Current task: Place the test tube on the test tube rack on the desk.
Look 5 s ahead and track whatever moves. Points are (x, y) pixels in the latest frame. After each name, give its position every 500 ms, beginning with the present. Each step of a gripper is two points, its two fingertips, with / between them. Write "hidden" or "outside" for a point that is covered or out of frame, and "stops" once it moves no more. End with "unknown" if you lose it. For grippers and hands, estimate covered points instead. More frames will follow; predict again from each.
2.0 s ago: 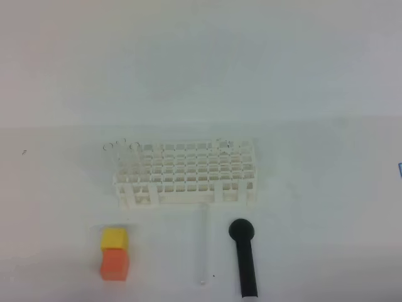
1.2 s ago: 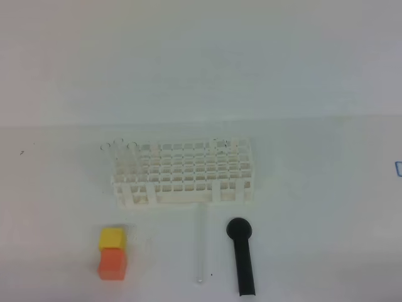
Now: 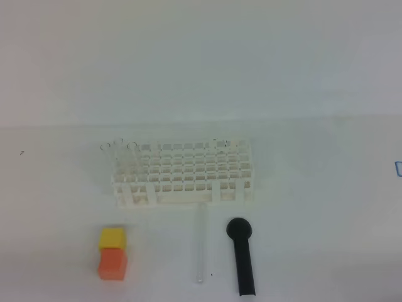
left gripper: outside outside outside outside (69, 160)/(77, 166) (112, 195)/(126, 202) (155, 230)/(175, 239) (161, 242)/(183, 249) (168, 255)/(192, 259) (175, 267)/(201, 269) (177, 269)/(204, 272)

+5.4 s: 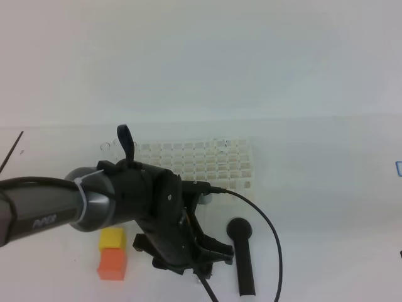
clear glass test tube: (201, 243) (201, 243) (194, 242) (182, 241) (173, 222) (163, 185) (133, 122) (132, 150) (151, 157) (159, 161) (156, 159)
left gripper: (179, 271)/(206, 274) (183, 271)/(209, 274) (180, 270)/(201, 274) (170, 271)/(187, 274) (163, 255)/(178, 258) (153, 222)/(170, 225) (126, 164)/(143, 169) (143, 193)/(163, 204) (159, 197)/(178, 209) (165, 201)/(183, 212) (163, 199)/(181, 211)
right gripper: outside outside outside outside outside (390, 245)/(398, 223) (356, 229)/(379, 207) (309, 224)/(315, 178) (206, 182)/(216, 130) (147, 137)/(165, 94) (127, 140)/(140, 108)

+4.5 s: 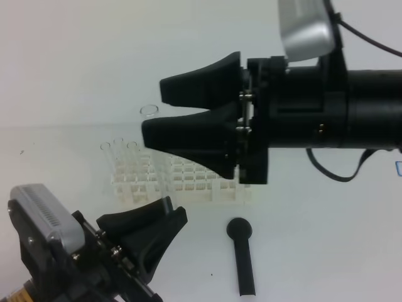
clear glass test tube: (160, 161) (156, 159) (155, 160) (151, 162) (164, 118) (165, 117) (173, 108) (178, 103) (191, 80) (176, 108) (156, 131)
left gripper: (165, 201)/(183, 213) (163, 199)/(181, 210) (162, 200)/(181, 211) (158, 205)/(181, 218) (102, 226)/(123, 241) (48, 245)/(56, 251) outside outside outside outside outside
right gripper: (143, 134)/(161, 91) (126, 140)/(139, 109) (124, 132)/(131, 116) (120, 133)/(126, 116) (131, 81)/(139, 67) (132, 79)/(141, 65) (141, 70)/(151, 55) (146, 65)/(157, 50) (172, 38)/(188, 31) (162, 70)/(176, 67) (141, 96)/(154, 92)

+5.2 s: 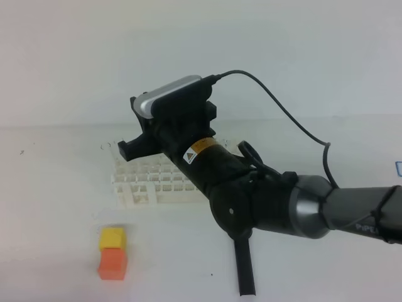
clear glass test tube: (150, 136) (150, 142) (151, 152) (152, 156) (153, 159) stops
right gripper: (134, 102)/(147, 97) (134, 111)/(147, 106) (136, 125)/(149, 120) (138, 131)/(151, 126) (140, 138)/(153, 132) (140, 126)/(154, 119) (138, 88)/(154, 80) (148, 65)/(163, 58) (161, 45)/(175, 41) (293, 135)/(301, 129) outside

